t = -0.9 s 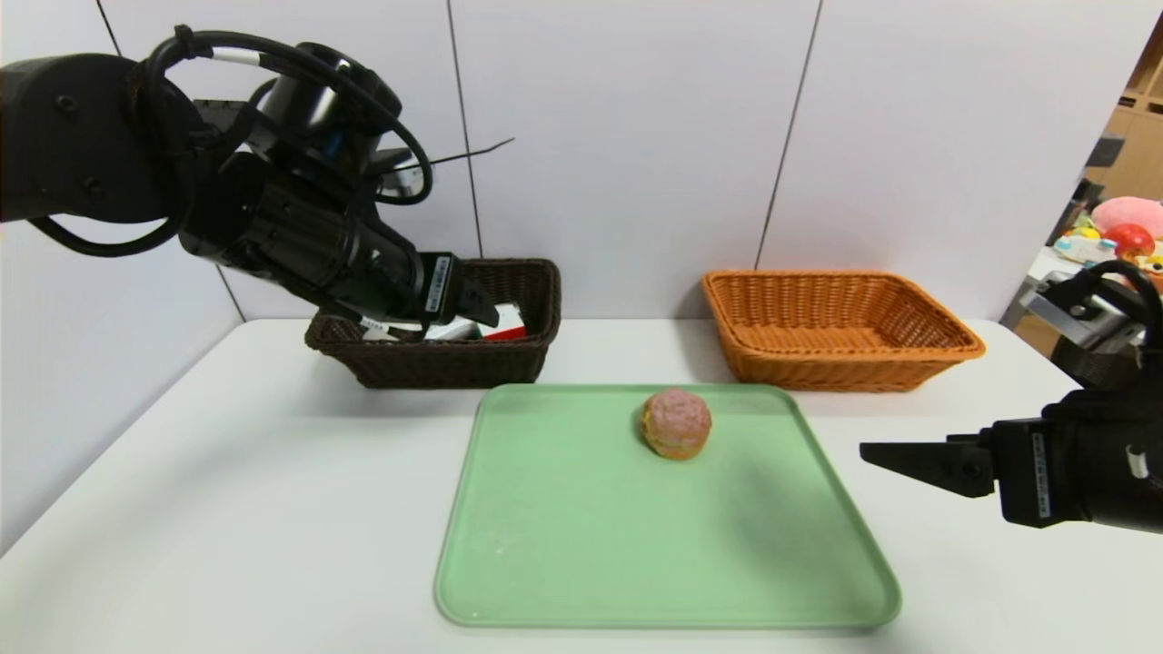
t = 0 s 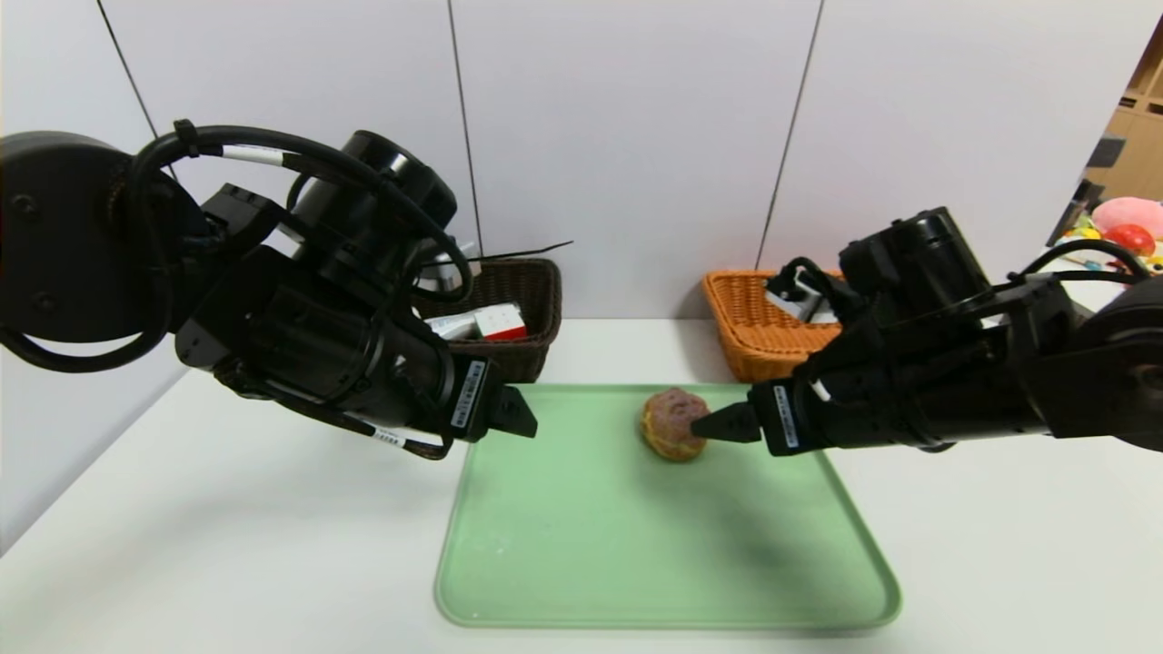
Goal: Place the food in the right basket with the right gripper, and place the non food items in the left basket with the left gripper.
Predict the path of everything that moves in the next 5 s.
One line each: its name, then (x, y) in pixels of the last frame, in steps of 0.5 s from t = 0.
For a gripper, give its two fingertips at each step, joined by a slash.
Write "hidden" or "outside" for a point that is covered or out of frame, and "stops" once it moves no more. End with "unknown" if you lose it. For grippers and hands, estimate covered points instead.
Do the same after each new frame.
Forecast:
round cream puff pastry: (676, 423) (676, 423) (674, 424) (673, 424) (693, 362) (782, 293) (820, 279) (813, 293) (813, 304) (836, 315) (872, 329)
robot's left gripper: (434, 409)/(531, 427) (433, 416)/(529, 435) (435, 413)/(531, 432) (436, 411)/(532, 430) (434, 404)/(532, 422) (434, 399)/(531, 416) (440, 400)/(537, 417) (445, 411)/(540, 429) (444, 414)/(539, 432) (441, 408)/(537, 426) (376, 364)/(482, 379)
robot's right gripper: (700, 432)/(775, 416) (664, 423)/(737, 407) (647, 430)/(710, 415) (662, 431)/(697, 422) (678, 372)/(714, 365) (780, 280)/(820, 282) (818, 276)/(853, 280) (805, 298)/(837, 302) (795, 287)/(845, 293) (785, 285)/(847, 292) (796, 277)/(869, 285)

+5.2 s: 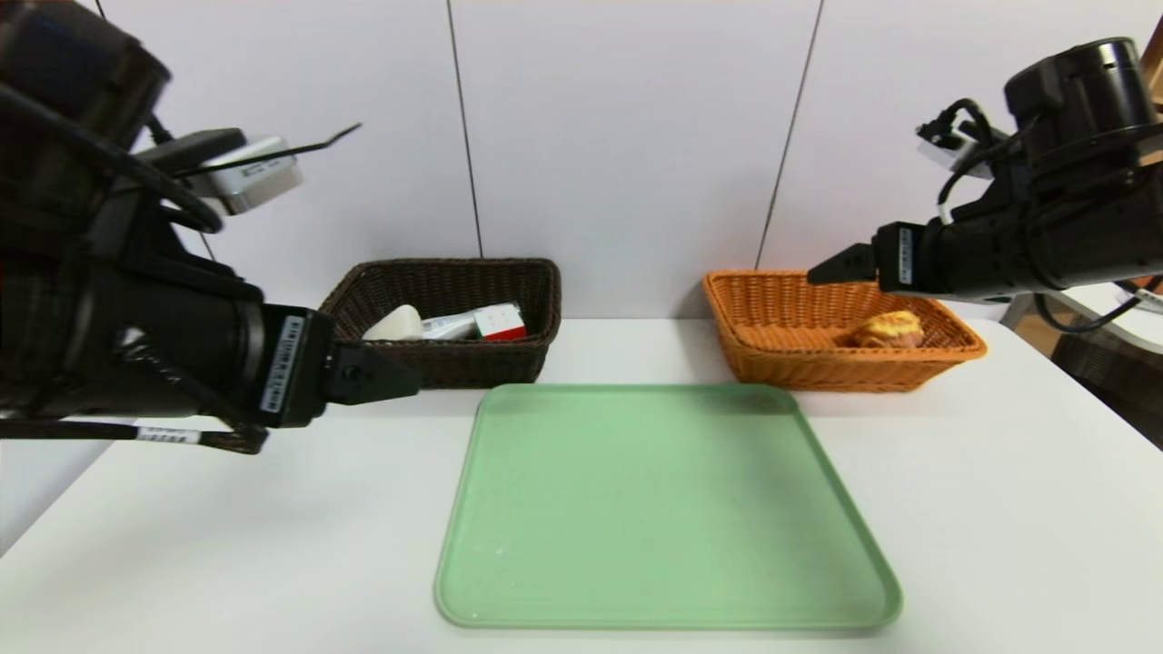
robot's left gripper: (292, 361)/(408, 378) (74, 388)/(211, 393) outside/(74, 473) outside outside outside outside outside outside outside outside
robot's right gripper: (821, 280)/(902, 288) (963, 317)/(1063, 322) outside outside outside outside outside outside outside outside outside

